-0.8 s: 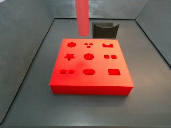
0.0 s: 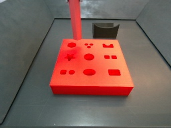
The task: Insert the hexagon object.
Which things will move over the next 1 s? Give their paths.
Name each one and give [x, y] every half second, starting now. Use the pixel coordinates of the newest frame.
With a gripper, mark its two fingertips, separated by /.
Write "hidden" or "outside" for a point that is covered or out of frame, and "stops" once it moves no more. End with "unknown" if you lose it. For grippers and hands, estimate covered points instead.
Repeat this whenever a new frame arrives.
red hexagonal peg: [76, 15] [72, 21] [69, 25]
robot gripper: [68, 2]/[80, 2] [64, 10]/[77, 10] [63, 15]/[74, 16]

